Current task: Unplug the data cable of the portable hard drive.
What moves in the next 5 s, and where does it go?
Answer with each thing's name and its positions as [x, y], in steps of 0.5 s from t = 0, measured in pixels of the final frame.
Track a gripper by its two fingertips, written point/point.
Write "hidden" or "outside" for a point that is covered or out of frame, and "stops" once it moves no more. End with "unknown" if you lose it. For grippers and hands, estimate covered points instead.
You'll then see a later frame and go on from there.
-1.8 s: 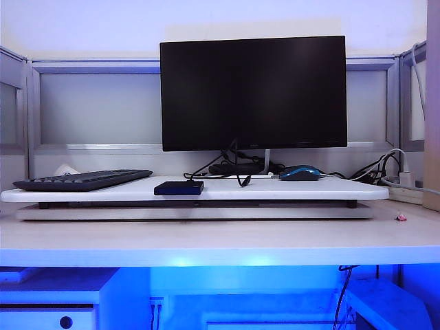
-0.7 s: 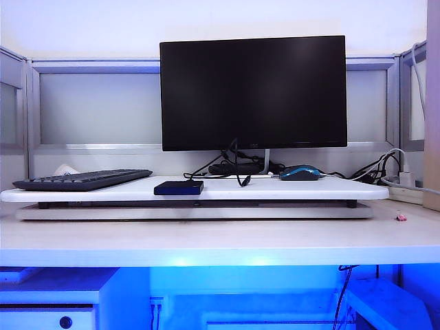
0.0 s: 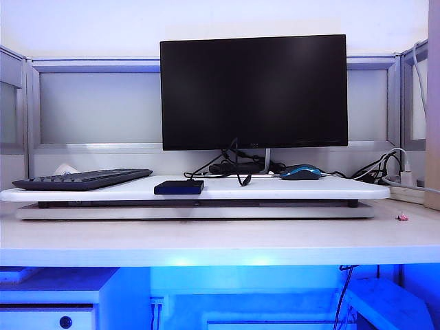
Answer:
black portable hard drive: [179, 188] [179, 188] [179, 188] [179, 188] [179, 188] [179, 188] [179, 187] [183, 186] [186, 185] [195, 168] [236, 118]
black USB data cable: [225, 163] [225, 163] [225, 163] [225, 163] [225, 163] [225, 163] [225, 163] [228, 163] [231, 163] [244, 159] [296, 140]
robot's left gripper: outside outside outside [43, 87]/[63, 29] [83, 190]/[96, 137] [128, 183]/[133, 133] [142, 206]/[150, 160] [171, 205]/[177, 162] [182, 196]/[184, 179] [191, 183]/[191, 179] [229, 122]/[228, 118]
robot's right gripper: outside outside outside outside outside outside/[428, 21] [369, 13]/[413, 37] [362, 12]/[405, 36] [362, 12]/[405, 35] [310, 32]/[346, 55] [249, 93]/[272, 114]

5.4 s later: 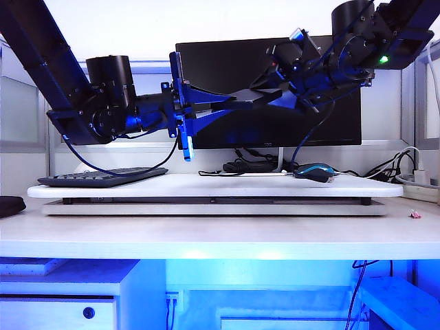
black portable hard drive: [246, 100] [243, 105] [237, 125] [221, 151] [195, 148] [188, 167] [189, 180] [190, 181] stops
black USB data cable: [311, 129] [308, 125] [330, 116] [357, 107] [344, 121] [353, 156] [358, 179] stops
robot's left gripper: [237, 105]/[237, 100] [236, 112]/[236, 107] [236, 126]/[236, 121] [214, 154]/[215, 150] [191, 149]/[192, 145] [179, 164]/[188, 134] [182, 131]/[190, 93] [157, 34]/[172, 12] outside outside outside
robot's right gripper: [251, 87]/[266, 103] [264, 89]/[265, 90] [278, 98]/[279, 99] [331, 89]/[332, 90] [312, 105]/[313, 106] [300, 132]/[325, 157] [305, 91]/[333, 118] [321, 9]/[354, 29] outside outside outside

